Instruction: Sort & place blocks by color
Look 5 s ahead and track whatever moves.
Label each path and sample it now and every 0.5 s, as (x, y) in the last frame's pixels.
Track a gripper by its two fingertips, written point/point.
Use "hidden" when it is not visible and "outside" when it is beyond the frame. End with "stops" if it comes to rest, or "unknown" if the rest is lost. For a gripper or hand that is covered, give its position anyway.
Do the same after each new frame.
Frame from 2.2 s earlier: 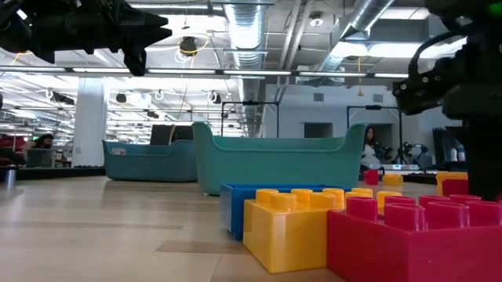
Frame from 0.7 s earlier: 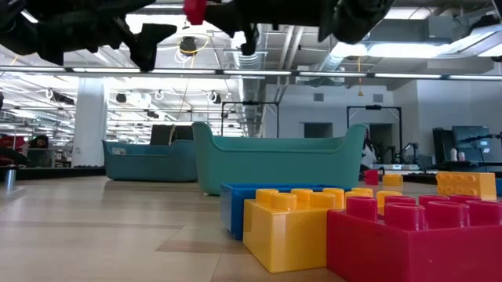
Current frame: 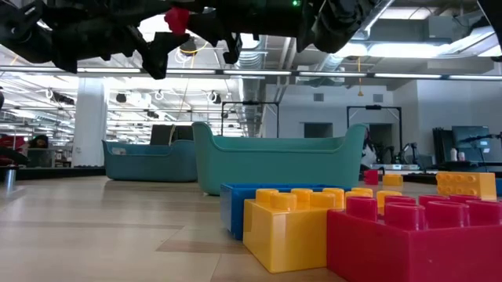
small red block: (177, 20) (179, 22) (174, 52) (164, 101) hidden hidden hidden hidden hidden hidden hidden
long yellow block: (466, 186) (466, 186) (466, 186) (466, 186) (466, 186) (466, 186) (466, 186) (466, 186) (465, 186) (466, 186) (449, 180)
robot's left gripper: (189, 34)/(173, 7) (188, 30)/(177, 14) (185, 56)/(181, 49) (159, 115)/(163, 113) (160, 125)/(168, 121) (150, 5)/outside outside (146, 8)/outside (149, 10)/outside (150, 10)/outside (152, 14)/outside
robot's right gripper: outside/(179, 14) (173, 0)/(181, 19) (172, 10)/(185, 36) (172, 21)/(186, 46) (179, 25)/(194, 48) (309, 89)/(331, 94) (409, 132)/(443, 128) (431, 162)/(468, 161) (440, 172)/(477, 176) (441, 204)/(480, 203) (446, 193)/(460, 193)

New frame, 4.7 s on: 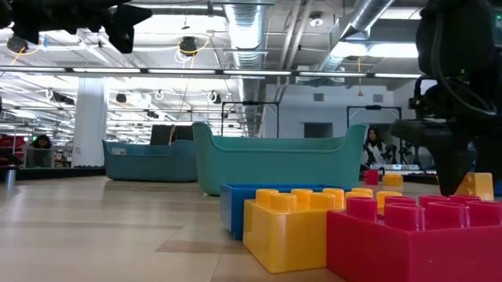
long yellow block: (466, 186) (417, 161) (339, 122) (287, 112) (279, 132) hidden hidden hidden hidden hidden hidden
robot's left gripper: (151, 12)/outside (153, 16)/(144, 1) (155, 20)/(146, 4) (155, 20)/(146, 4) (155, 21)/(148, 6) (155, 22)/(148, 7) (155, 21)/(148, 5) (156, 23)/(149, 7) (154, 11)/outside stops
robot's right gripper: (448, 196)/(480, 194) (401, 164)/(412, 165) (288, 91)/(296, 95) (275, 108)/(282, 112) (261, 130)/(272, 138) (255, 97)/(270, 110) (279, 84)/(294, 97) (344, 86)/(362, 97) (342, 77)/(356, 87) (351, 104)/(366, 108) (363, 141)/(380, 141)

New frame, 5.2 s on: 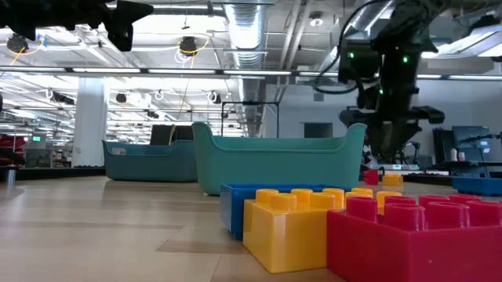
long blue block: (483, 187) (483, 187) (483, 187) (483, 187) (483, 187) (483, 187) (483, 187) (483, 187) (483, 187) (478, 188) (471, 188)
robot's left gripper: (152, 9)/outside (154, 12)/outside (154, 15)/outside stops
robot's right gripper: (375, 156)/(392, 155) (375, 161)/(391, 160) (412, 172)/(427, 169) (443, 149)/(465, 152) (425, 139)/(451, 150) (464, 143)/outside (458, 152)/(495, 155) (450, 168)/(481, 168) (453, 172)/outside (444, 197)/(497, 190) (385, 165)/(421, 172)

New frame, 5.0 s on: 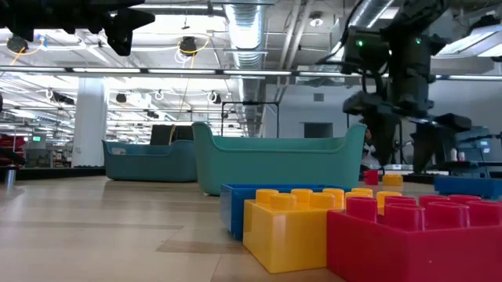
long blue block: (471, 188) (471, 188) (470, 188) (469, 188) (441, 172) (321, 105) (267, 94) (260, 92) hidden hidden hidden
teal plastic bin: (280, 162) (280, 162) (280, 162) (280, 162) (272, 161) (233, 159) (201, 161) stops
robot's left gripper: (154, 18)/(145, 2) (154, 18)/(145, 2) (154, 19)/(145, 3) (154, 18)/(145, 3) (154, 19)/(145, 3) (154, 20)/(146, 5) (154, 22)/(146, 7) (155, 23)/(146, 8) (159, 30)/(152, 15) (163, 31)/(154, 17) (191, 66)/(184, 53)
robot's right gripper: (385, 165)/(421, 172) (427, 159)/(458, 158) (453, 186)/(484, 183) (444, 196)/(478, 199) (447, 192)/(463, 194) (284, 69)/(294, 84) (248, 84)/(260, 99) (221, 73)/(237, 98) (213, 34)/(228, 64) outside (215, 16)/(220, 30)

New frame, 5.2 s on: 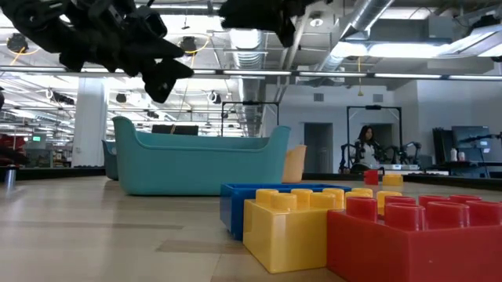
robot's left gripper: (193, 70)/(184, 54) (173, 32)/(154, 6) (58, 60)/outside outside outside outside outside outside outside outside (120, 59)/(89, 62)
robot's right gripper: (219, 10)/(223, 22) (233, 3)/(240, 18) (260, 16)/(269, 31) (256, 21)/(265, 36) outside outside outside outside outside outside outside

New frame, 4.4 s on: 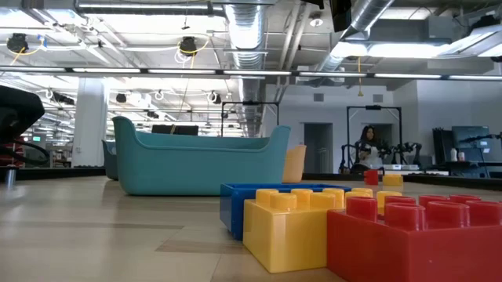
robot's left gripper: outside (88, 92)/(37, 96) (199, 30)/(193, 26) (236, 96)/(239, 90) (245, 129)/(256, 121) (241, 39)/(237, 17) outside (136, 16)/outside (131, 18)/outside (132, 25)/(110, 2) (134, 26)/(114, 4)
robot's right gripper: outside outside outside outside outside/(254, 3) (250, 5)/(258, 20) (254, 35)/(263, 47) (252, 39)/(262, 53) (250, 61)/(260, 71) (246, 57)/(256, 68) (268, 23)/(278, 41)

